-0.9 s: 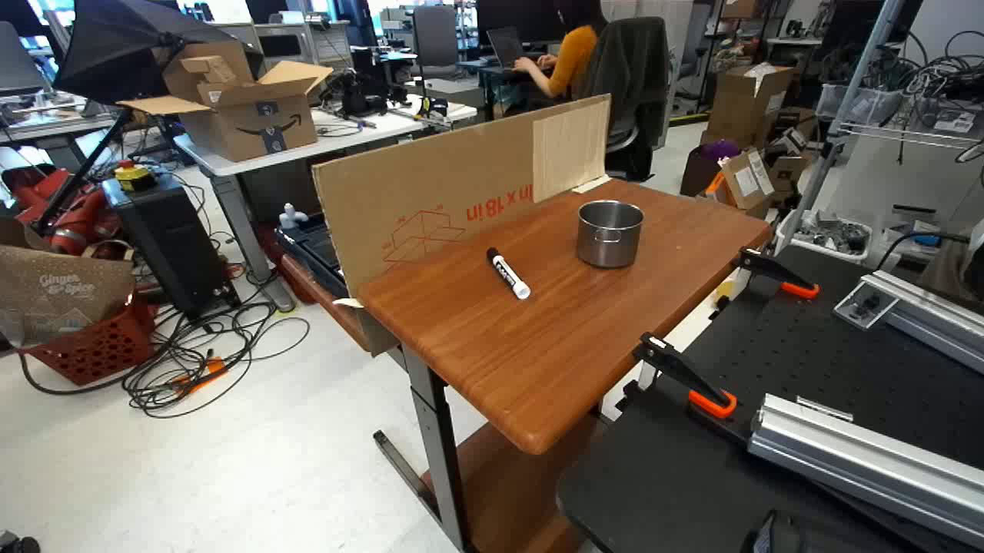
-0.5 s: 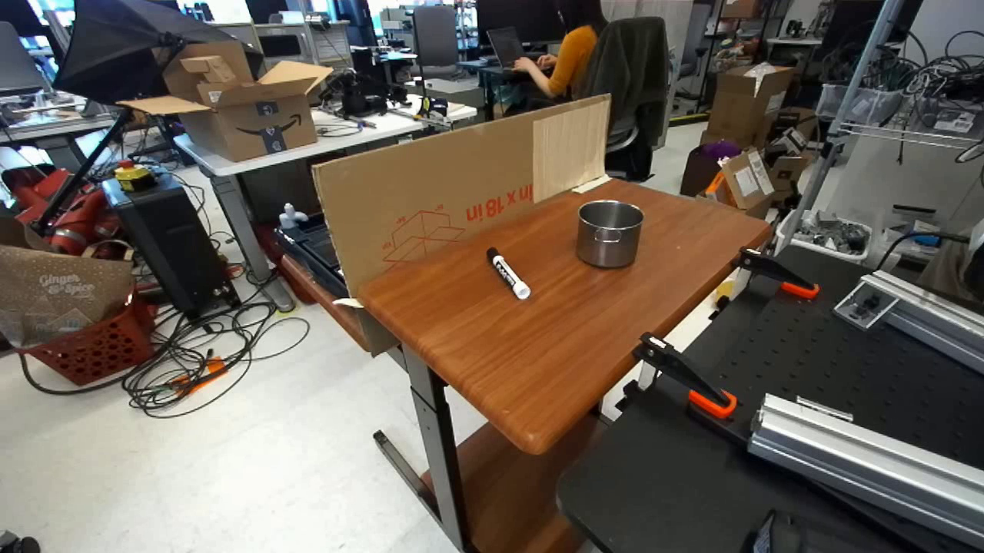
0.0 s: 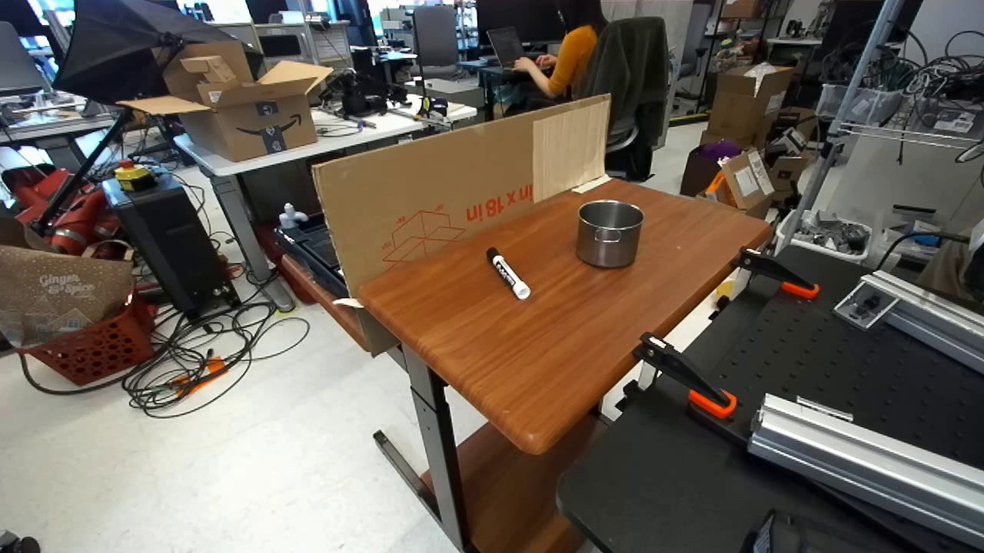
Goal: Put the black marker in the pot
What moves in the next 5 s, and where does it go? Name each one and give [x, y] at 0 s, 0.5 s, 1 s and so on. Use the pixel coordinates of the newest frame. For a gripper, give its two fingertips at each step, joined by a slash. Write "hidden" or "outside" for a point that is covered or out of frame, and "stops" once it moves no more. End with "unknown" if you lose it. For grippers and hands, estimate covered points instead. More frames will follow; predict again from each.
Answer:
black and white marker: [509, 273] [509, 273] [509, 273] [509, 273] [509, 273] [509, 273] [509, 273] [499, 269] [490, 264] [484, 257] [524, 210]
gripper: outside [759, 6]/outside [636, 77]/[562, 72] [573, 129]/[501, 127] [547, 175]/[481, 177] [537, 220]/[475, 229] [531, 246]/[473, 258] [509, 263]/[467, 273] [490, 264]/[477, 267] [483, 242]/[471, 245] [518, 161]/[505, 163]

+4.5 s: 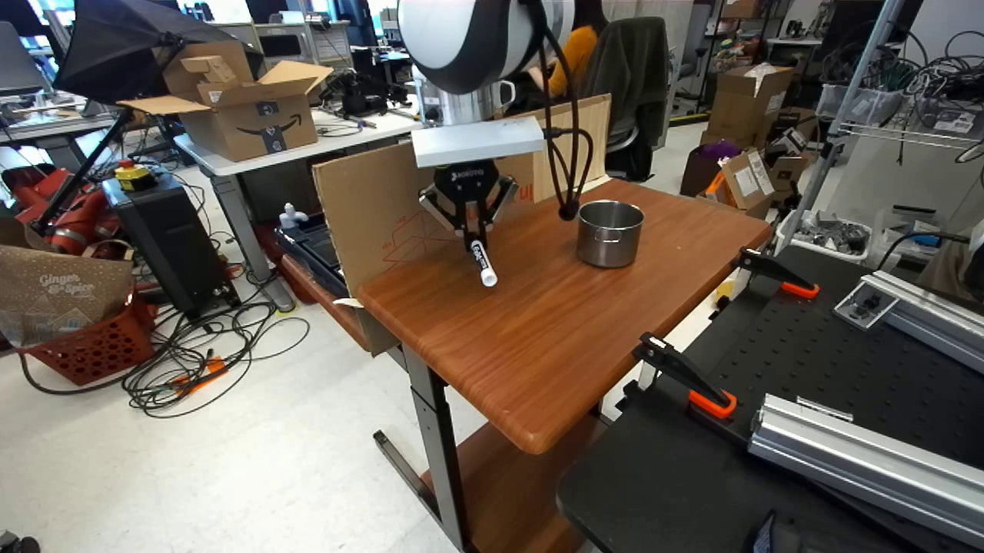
black and white marker: [481, 260] [521, 213] [561, 167] [594, 159] [606, 195] [611, 188] [613, 174] [613, 175] [610, 193] [606, 215] [606, 220]
gripper: [483, 246]/[471, 248] [514, 166]/[501, 168] [567, 113]/[554, 114] [594, 133]/[581, 134] [608, 170]/[595, 171] [611, 162]/[598, 163] [617, 147]/[604, 147] [616, 149]/[603, 150] [614, 167]/[601, 168] [605, 188]/[591, 190] [618, 185]/[572, 191]

